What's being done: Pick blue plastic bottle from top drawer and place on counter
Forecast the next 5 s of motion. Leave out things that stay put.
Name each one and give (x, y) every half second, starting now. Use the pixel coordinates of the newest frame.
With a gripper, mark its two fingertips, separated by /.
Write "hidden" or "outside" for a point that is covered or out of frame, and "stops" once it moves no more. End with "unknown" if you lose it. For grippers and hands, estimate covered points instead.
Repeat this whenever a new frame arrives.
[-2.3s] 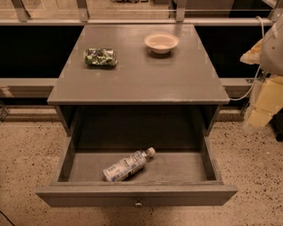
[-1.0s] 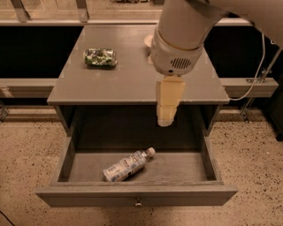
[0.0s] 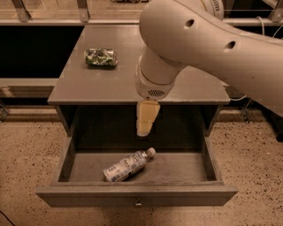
robot gripper with yellow fingers: (142, 134)/(138, 76) (143, 139)/(138, 85) (146, 150)/(140, 100) (149, 154)/(141, 106) (149, 154)/(141, 106) (148, 154)/(141, 106) (148, 154)/(141, 105) (149, 154)/(141, 105) (149, 154)/(141, 105) (147, 151)/(137, 101) (141, 142)/(122, 89)

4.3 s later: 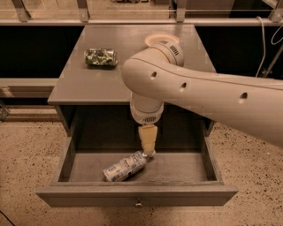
clear plastic bottle with blue label: (128, 166) (128, 166) (128, 166) (128, 166) (128, 166) (128, 166) (128, 166) (128, 167) (130, 169) (127, 162) (126, 133)
robot gripper with yellow fingers: (149, 154)/(141, 105) (143, 145)/(127, 93) (138, 137)/(118, 84) (144, 148)/(118, 84) (146, 160)/(119, 100) (143, 170)/(118, 120) (136, 171)/(115, 137) (138, 177)/(116, 149) (141, 179)/(124, 160) (135, 172)/(122, 152) (133, 145)/(122, 123)

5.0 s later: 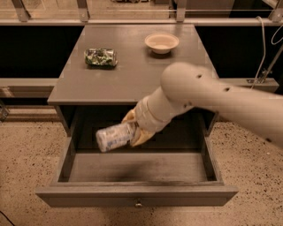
clear plastic bottle with blue label: (126, 133) (136, 93) (153, 77) (175, 75) (180, 77) (178, 79) (178, 87) (178, 113) (177, 173) stops
robot gripper with yellow fingers: (133, 145)/(122, 123) (143, 105)/(132, 82) (160, 88)/(150, 66) (178, 87)/(173, 66) (182, 89)/(178, 68) (180, 90)/(176, 68) (183, 94)/(174, 62) (189, 95)/(176, 52) (200, 91)/(187, 41) (204, 100)/(191, 47) (215, 124)/(201, 66)

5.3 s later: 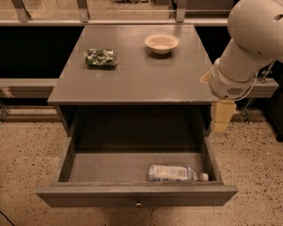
clear plastic bottle with blue label: (176, 174) (176, 174) (176, 174) (176, 174) (176, 173) (176, 172) (176, 168) stops
robot gripper with yellow fingers: (217, 136)/(201, 80) (212, 144)/(196, 92) (201, 167)/(184, 125) (180, 184)/(168, 153) (170, 192)/(160, 164) (171, 191)/(160, 162) (178, 180)/(167, 153) (172, 175)/(162, 151) (167, 169)/(160, 152) (168, 172)/(161, 155) (168, 174)/(162, 158)

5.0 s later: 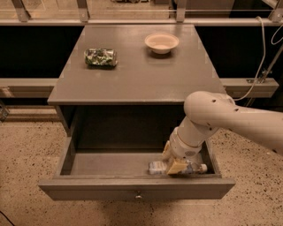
clear plastic bottle with blue label: (176, 168) (176, 169) (177, 170) (178, 177) (180, 180) (178, 174) (180, 151) (182, 118) (178, 86) (173, 60) (164, 67)
grey drawer with metal knob: (138, 154) (138, 155) (138, 157) (138, 162) (138, 166) stops
robot gripper with yellow fingers: (168, 174)/(162, 158) (168, 175)/(162, 158) (169, 177)/(162, 160) (172, 185)/(162, 158) (172, 190)/(162, 166) (171, 186)/(164, 160) (175, 164)/(167, 138) (177, 131)/(167, 106) (173, 99)/(164, 75) (167, 73)/(159, 49) (157, 79)/(151, 57)

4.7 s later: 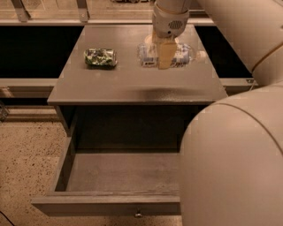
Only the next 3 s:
clear plastic bottle with blue label: (169, 56) (161, 73) (157, 80) (156, 82) stops
robot gripper with yellow fingers: (163, 68)/(155, 45) (155, 85)/(148, 63) (150, 92)/(145, 71) (149, 95)/(144, 73) (151, 100)/(142, 69) (155, 103)/(141, 65) (161, 101)/(145, 61)

